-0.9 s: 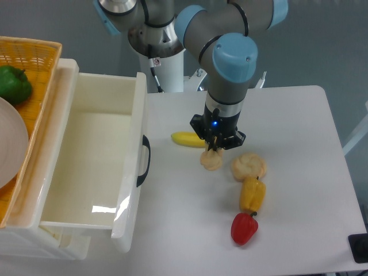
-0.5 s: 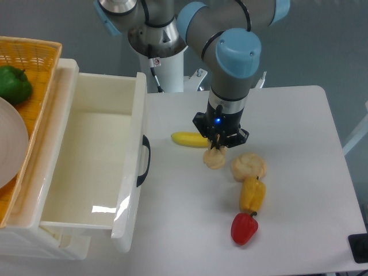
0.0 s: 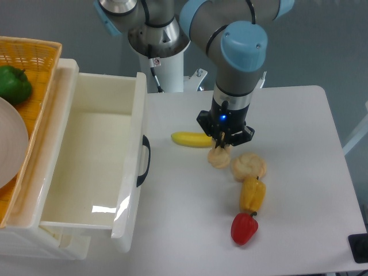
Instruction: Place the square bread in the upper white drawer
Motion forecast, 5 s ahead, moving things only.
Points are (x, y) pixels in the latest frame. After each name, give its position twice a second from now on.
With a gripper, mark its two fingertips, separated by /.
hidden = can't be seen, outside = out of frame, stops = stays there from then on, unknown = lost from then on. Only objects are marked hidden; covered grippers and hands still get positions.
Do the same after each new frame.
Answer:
tan square bread: (219, 155) (222, 153) (223, 153) (212, 147) (184, 138) (140, 132) (109, 131) (103, 132) (107, 135) (110, 136) (114, 136)
gripper: (223, 149)/(223, 149) (225, 146)/(225, 146) (225, 147)/(225, 147) (214, 143)/(214, 143) (186, 134)/(186, 134) (142, 127)/(142, 127) (111, 125)/(107, 125) (107, 129)/(87, 124) (114, 131)/(82, 123) (115, 133)/(81, 124) (119, 133)/(81, 122)

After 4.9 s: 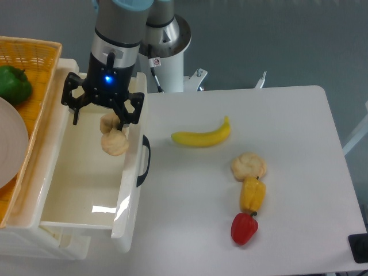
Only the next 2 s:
tan square bread: (114, 136) (116, 136) (111, 151) (103, 178) (98, 194)
gripper: (118, 133)/(80, 123) (120, 132)/(79, 121) (121, 132)/(79, 120) (120, 132)/(78, 120) (137, 135)/(95, 125)

